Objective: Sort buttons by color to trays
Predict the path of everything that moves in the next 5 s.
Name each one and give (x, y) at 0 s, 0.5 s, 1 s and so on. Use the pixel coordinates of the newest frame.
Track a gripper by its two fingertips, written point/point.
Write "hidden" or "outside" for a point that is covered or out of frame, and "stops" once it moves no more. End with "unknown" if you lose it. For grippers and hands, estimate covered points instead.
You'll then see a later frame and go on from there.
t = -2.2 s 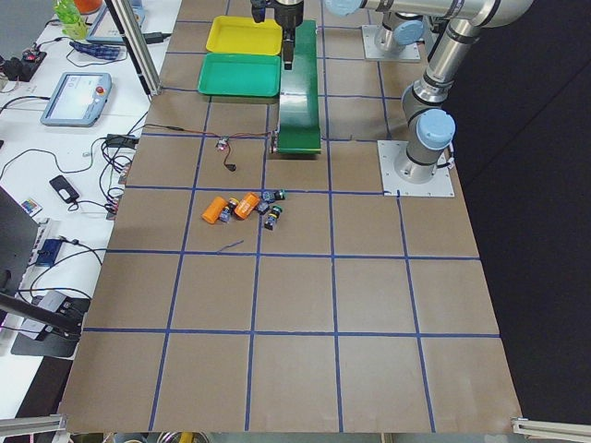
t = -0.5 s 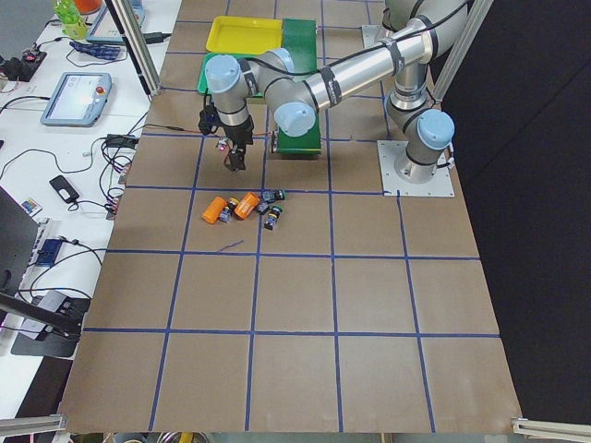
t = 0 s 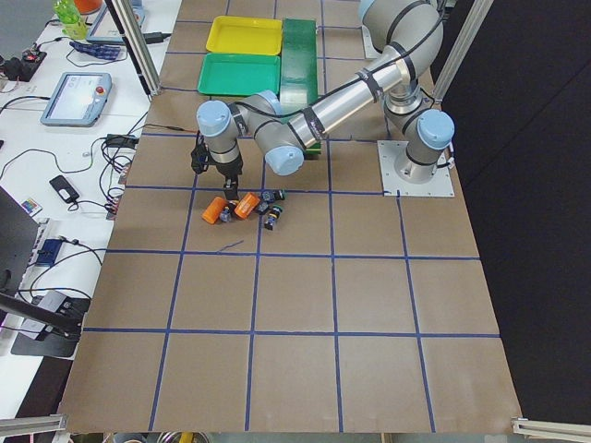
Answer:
orange cylinder with white print: (247, 205) (247, 205) (246, 205) (246, 205) (244, 198) (255, 180) (272, 156) (290, 133) (297, 125) stops
robot's left gripper: (236, 197)/(240, 174) (245, 212)/(240, 189) (252, 216)/(245, 194) (252, 215)/(247, 200) (247, 209)/(243, 198) (259, 176)/(252, 166) (281, 142)/(271, 135) (300, 131)/(289, 127) (306, 126)/(295, 124) (306, 130)/(288, 125) (294, 137)/(280, 126)

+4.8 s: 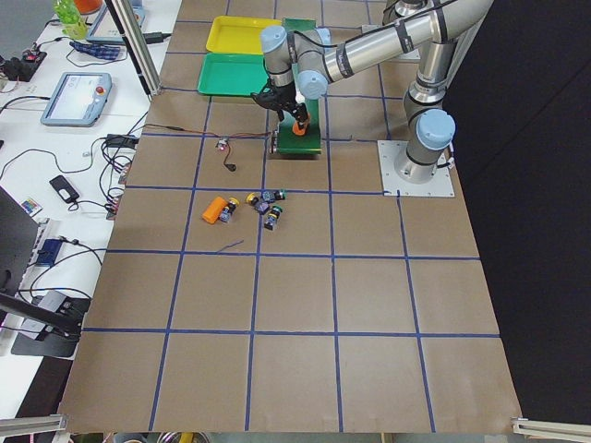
orange cylinder with white print: (300, 125) hidden hidden hidden (297, 108) (297, 105) (297, 102) (297, 99) (297, 96) (298, 93) (298, 91)
yellow-capped push button: (258, 203) (258, 203) (258, 203) (258, 203) (258, 203) (258, 203) (258, 194) (258, 182) (270, 155) (286, 130) (294, 129)
robot's left gripper: (303, 129)/(285, 121) (283, 159)/(274, 143) (265, 195)/(264, 174) (251, 206)/(259, 185) (248, 212)/(258, 192) (251, 214)/(260, 195) (253, 209)/(256, 201) (251, 194)/(254, 187) (261, 158)/(262, 151) (286, 133)/(286, 127) (294, 132)/(294, 125)

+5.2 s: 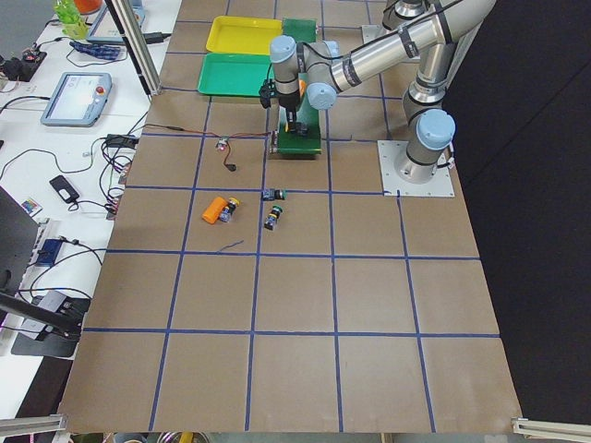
orange cylinder with white print: (298, 90) hidden hidden (298, 82) (298, 80) (298, 77) (298, 75) (298, 73) (298, 70) hidden hidden
yellow-capped push button: (296, 128) (296, 124) (295, 121) hidden hidden hidden hidden hidden (296, 101) stops
green-capped push button: (273, 195) (273, 195) (273, 195) (273, 195) (273, 192) (272, 189) (274, 180) (281, 154) (288, 128) (291, 117) (292, 117)
robot's left gripper: (295, 133)/(295, 125) (284, 135)/(284, 118) (279, 157)/(276, 136) (276, 191)/(275, 170) (275, 202)/(274, 181) (272, 199)/(272, 189) (275, 184)/(274, 174) (278, 137)/(277, 128) (286, 122)/(285, 114) (293, 125)/(292, 117) (292, 128)/(290, 111)

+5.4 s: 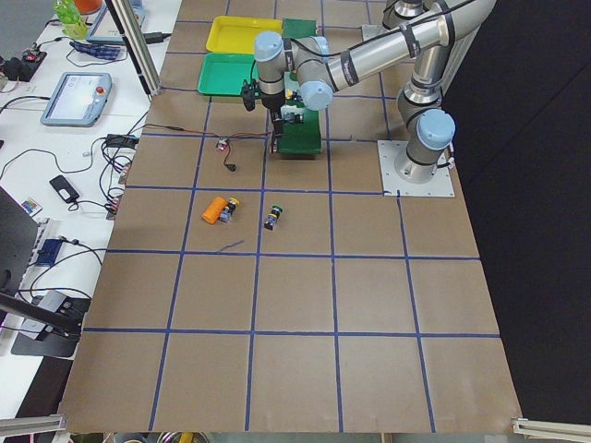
orange cylinder with white print: hidden hidden (298, 56) (298, 55) (298, 52) (298, 49) (298, 46) (298, 44) (298, 42) stops
yellow-capped push button: (295, 94) (296, 91) (296, 89) (296, 86) (296, 83) (296, 80) (296, 77) (296, 75) (296, 72) (296, 69) (296, 67)
green-capped push button: (293, 117) hidden hidden hidden hidden (294, 102) (294, 100) (294, 97) (294, 94) (294, 90) (294, 88)
robot's left gripper: (279, 141)/(275, 122) (275, 181)/(273, 159) (254, 205)/(256, 183) (239, 213)/(244, 191) (235, 216)/(242, 195) (233, 218)/(240, 196) (256, 230)/(261, 207) (269, 226)/(274, 203) (272, 227)/(276, 204) stops
robot's right gripper: outside (286, 0)/outside (286, 1)/outside (286, 1)/outside (286, 1)/outside (288, 3)/outside (288, 3)/outside (288, 3)/outside (288, 3)/outside (291, 6)/outside (306, 14)/(308, 1)

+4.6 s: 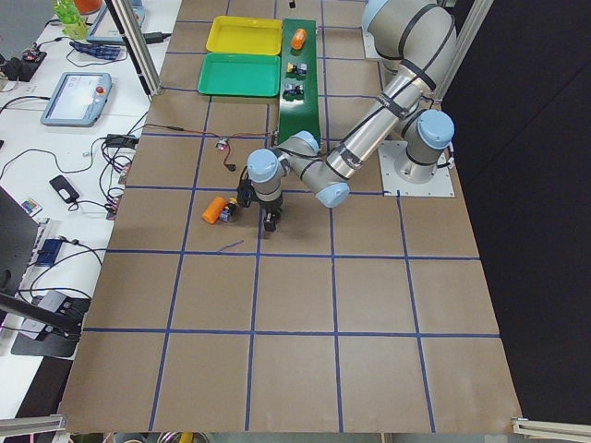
green-capped push button: (272, 218) (272, 218) (272, 218) (272, 218) (273, 184) (273, 150) (277, 126) (289, 124) (301, 121) (303, 118) (302, 115)
robot's left gripper: (274, 227)/(278, 205) (274, 227)/(279, 204) (274, 227)/(279, 204) (274, 227)/(278, 205) (273, 222)/(276, 203) (271, 176)/(272, 157) (281, 126)/(278, 109) (297, 121)/(293, 106) (293, 124)/(288, 107) (266, 139)/(262, 120) (228, 180)/(232, 158)
robot's right gripper: (294, 8)/outside (308, 16)/(310, 3) (309, 21)/(309, 7) (298, 22)/(298, 8) (293, 27)/(293, 13) (297, 40)/(296, 26) (301, 53)/(299, 40) (300, 57)/(298, 44) (299, 56)/(298, 49) (284, 42)/(283, 36) (257, 34)/(256, 28)

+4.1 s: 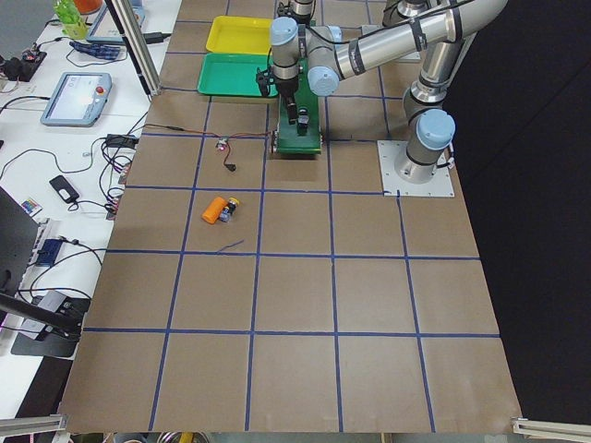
green-capped push button: hidden hidden hidden (294, 62) (294, 60) (294, 58) (294, 55) (294, 53) (294, 51) (294, 49) (291, 44)
green-capped push button: (303, 121) (303, 118) (302, 114) (302, 111) (302, 108) (302, 105) (302, 101) (302, 98) (302, 96) (302, 93) hidden
yellow-capped push button: (228, 209) (228, 209) (228, 209) (228, 209) (228, 209) (228, 209) (228, 209) (229, 208) (232, 202) (235, 195) (266, 150)
robot's left gripper: (291, 124)/(285, 107) (259, 145)/(256, 124) (224, 186)/(230, 164) (227, 206)/(236, 185) (221, 210)/(232, 189) (222, 216)/(233, 195) (223, 219)/(234, 197) (223, 220)/(234, 198) (225, 219)/(234, 200) (237, 201)/(242, 182) (270, 152)/(270, 135)
robot's right gripper: (299, 55)/(298, 49) (278, 40)/(278, 34) (255, 35)/(255, 29) (253, 38)/(250, 28) (257, 33)/(254, 21) (276, 35)/(272, 22) (292, 44)/(289, 31) (296, 48)/(293, 36) (298, 51)/(294, 39) (299, 53)/(296, 42) (296, 50)/(294, 45)

